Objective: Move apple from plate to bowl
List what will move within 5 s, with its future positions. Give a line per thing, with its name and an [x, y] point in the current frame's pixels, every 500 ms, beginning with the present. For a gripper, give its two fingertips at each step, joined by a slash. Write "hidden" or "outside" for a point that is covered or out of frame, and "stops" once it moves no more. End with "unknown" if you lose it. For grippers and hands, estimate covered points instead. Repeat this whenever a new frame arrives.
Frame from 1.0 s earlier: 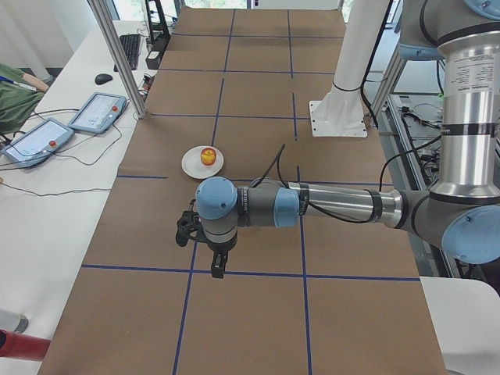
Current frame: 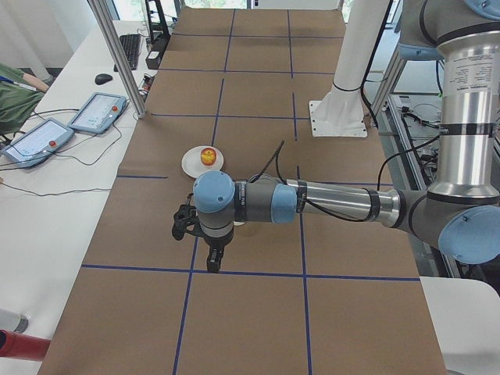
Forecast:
red-yellow apple: [208, 156] [208, 156] [208, 156] [208, 156] [208, 156] [208, 156] [208, 156] [204, 154] [205, 160] [218, 181] [228, 197]
black robot gripper: [212, 273]/[215, 259] [200, 223]/[203, 211] [190, 176]/[192, 167] [199, 167]/[201, 158] [206, 161]/[208, 152] [207, 163]/[209, 155] [208, 166]/[209, 158] [204, 165]/[205, 156] [205, 170]/[206, 161] [217, 192]/[219, 183] [226, 208]/[228, 198]

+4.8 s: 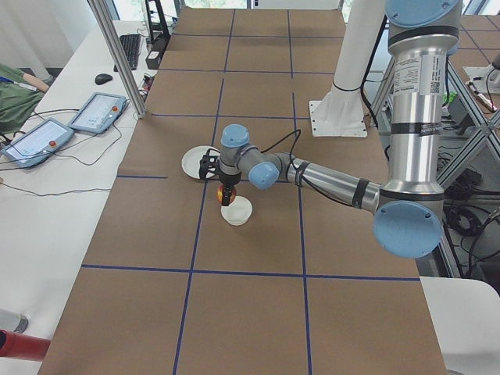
red-yellow apple: [227, 195] [230, 200] [233, 205] [236, 210] [235, 210] [234, 211] hidden hidden hidden hidden hidden
black robot gripper: [225, 206]/[227, 196] [229, 211]/[230, 201] [233, 216]/[234, 206] [234, 221]/[235, 210] [226, 226]/[227, 215] [218, 232]/[220, 220] [213, 261]/[216, 249] [214, 275]/[216, 262] [217, 281]/[219, 267] stops

